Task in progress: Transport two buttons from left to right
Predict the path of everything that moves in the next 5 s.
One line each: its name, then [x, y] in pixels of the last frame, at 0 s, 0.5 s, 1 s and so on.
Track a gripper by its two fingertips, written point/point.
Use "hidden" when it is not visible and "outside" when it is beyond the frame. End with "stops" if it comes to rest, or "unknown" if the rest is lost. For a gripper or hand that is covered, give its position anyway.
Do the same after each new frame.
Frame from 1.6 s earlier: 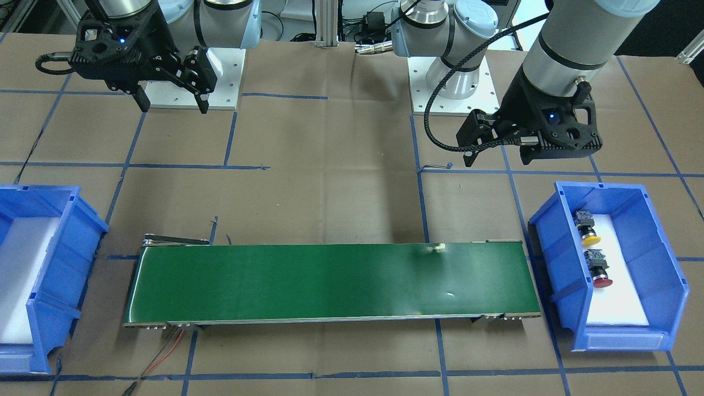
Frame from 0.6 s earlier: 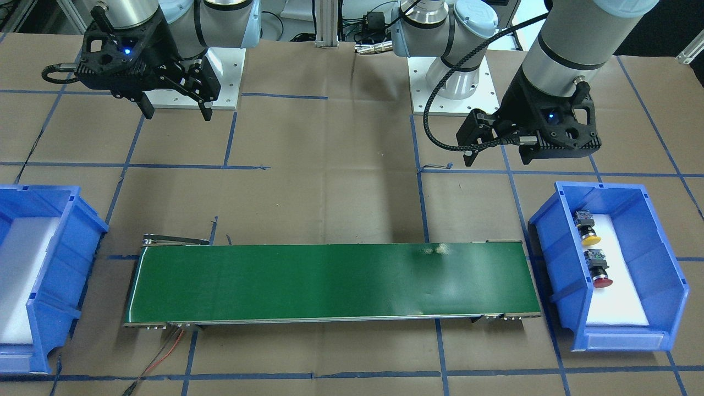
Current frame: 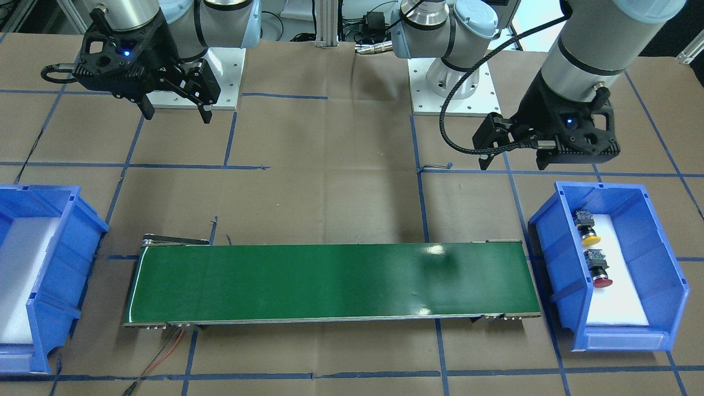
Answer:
yellow push button: [587, 229] [587, 229] [587, 229] [587, 229] [587, 229] [587, 229] [588, 228] [589, 226] [590, 223] [611, 209] [633, 194]
robot's left gripper: [537, 166]/[485, 166] [617, 173]/[566, 172] [679, 169]/[633, 167] [675, 186]/[632, 185] [640, 209]/[601, 209] [614, 227]/[577, 227] [602, 235]/[566, 235] [598, 235]/[569, 235] [594, 232]/[581, 233] [609, 220]/[596, 221] [636, 201]/[621, 201]

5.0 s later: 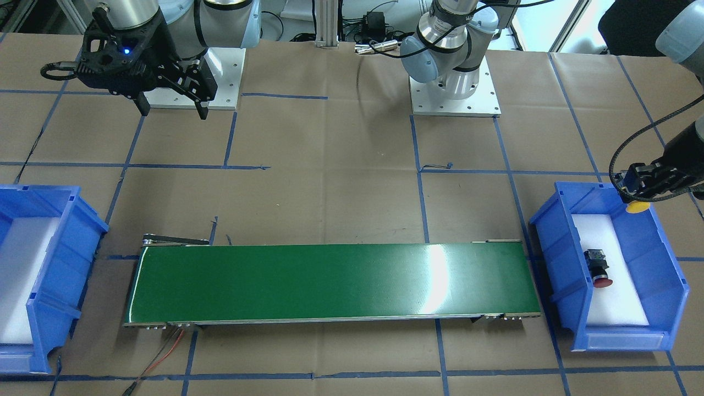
yellow push button: [635, 192] [584, 210] [541, 227] [518, 247] [494, 266] [476, 277] [466, 277] [456, 277] [446, 277] [437, 277] [427, 277]
robot's left gripper: [636, 201]/[622, 201] [601, 216]/[585, 217] [540, 238]/[525, 238] [500, 277]/[484, 277] [491, 282]/[475, 282] [509, 283]/[472, 284] [529, 268]/[483, 270] [564, 255]/[514, 257] [633, 260]/[583, 261] [677, 253]/[631, 251] [662, 247]/[620, 245]

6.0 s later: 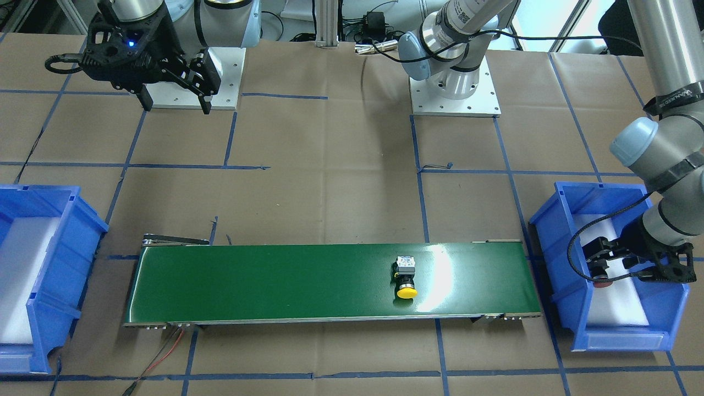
yellow push button: [406, 277] [396, 278] [386, 278] [377, 278] [367, 278] [358, 278] [349, 278] [340, 278] [329, 279] [319, 279] [309, 279]
red push button: [598, 268] [598, 268] [598, 268] [615, 268] [611, 260] [601, 250] [592, 239] [544, 246] [521, 256] [506, 267] [491, 279]
robot's left gripper: [623, 265]/[584, 264] [617, 267]/[582, 266] [609, 268]/[589, 267] [623, 268]/[606, 268] [650, 245]/[631, 244] [654, 229]/[636, 228] [607, 232]/[587, 233] [551, 238]/[531, 241] [523, 256]/[506, 259] [509, 268]/[491, 271] [509, 273]/[481, 277]
robot's right gripper: [206, 110]/[152, 107] [208, 111]/[155, 108] [210, 113]/[158, 110] [213, 117]/[162, 114] [211, 121]/[160, 118] [211, 128]/[159, 125] [211, 130]/[159, 127] [212, 145]/[160, 143] [213, 182]/[162, 180] [213, 193]/[162, 191] [213, 197]/[162, 195]

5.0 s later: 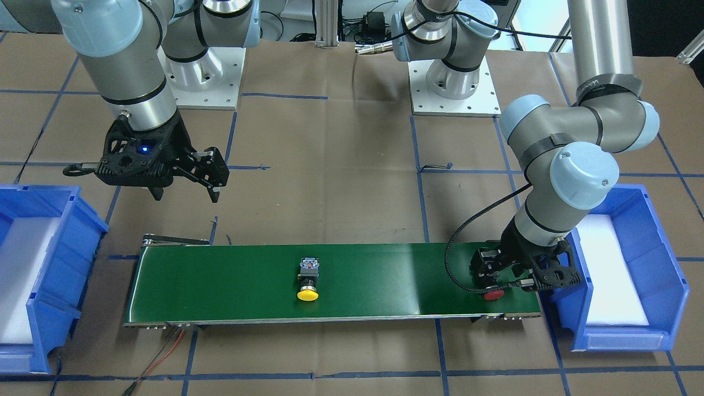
yellow push button: [308, 279] [298, 279] [287, 279] [276, 279] [264, 280] [253, 280] [242, 280] [232, 281] [222, 281] [209, 282] [164, 283]
red push button: [489, 279] [479, 279] [469, 279] [457, 279] [447, 279] [437, 279] [427, 280] [416, 280] [406, 280] [395, 280] [385, 280]
robot's left gripper: [511, 273]/[481, 277] [535, 256]/[491, 262] [543, 214]/[492, 217] [521, 186]/[468, 185] [517, 179]/[465, 177] [519, 175]/[467, 175] [519, 170]/[467, 170] stops
robot's right gripper: [213, 197]/[162, 195] [213, 196]/[161, 194] [213, 197]/[162, 195] [217, 226]/[167, 224] [228, 262]/[179, 262] [233, 272]/[187, 272] [235, 274]/[189, 273] [236, 274]/[191, 272] [238, 273]/[196, 271] [225, 277]/[203, 277] [183, 279]/[163, 277]

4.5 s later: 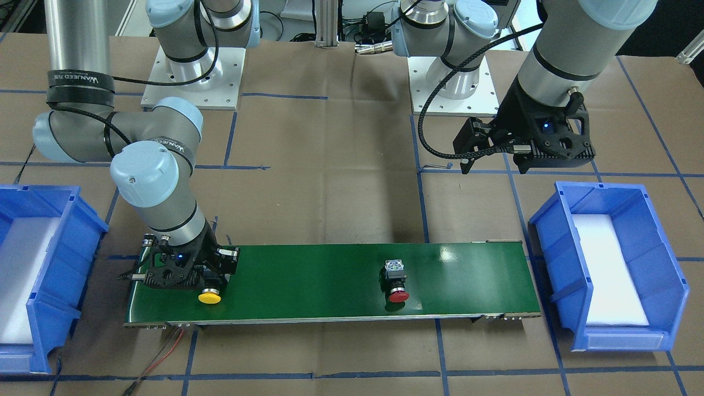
yellow push button: [212, 282] [167, 283] hidden hidden [11, 256] [21, 251] [32, 245] stops
red push button: [396, 280] [385, 280] [374, 281] [363, 282] [351, 282] [340, 282] [328, 283] [317, 283] [305, 283] [293, 283] [280, 283]
robot's right gripper: [227, 277]/[202, 276] [191, 279]/[171, 278] [43, 260]/[19, 258] outside [29, 252]/[8, 252] [51, 247]/[33, 247] [53, 241]/[34, 241] [52, 239]/[26, 238] [41, 237]/outside outside [38, 202]/outside

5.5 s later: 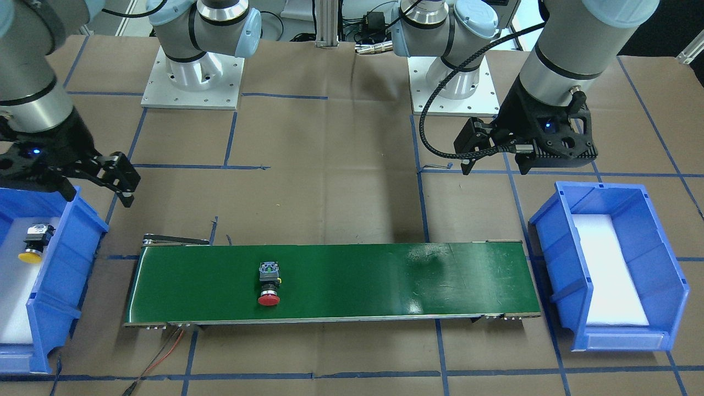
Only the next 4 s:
red push button: [268, 284] [257, 284] [245, 285] [234, 285] [223, 285] [212, 285] [197, 280] hidden hidden
robot's right gripper: [125, 201]/[71, 196] [184, 197]/[130, 194] [207, 219]/[157, 218] [220, 255]/[171, 254] [230, 278]/[184, 275] [231, 283]/[190, 280] [213, 280]/[191, 278] [110, 265]/[85, 263] outside

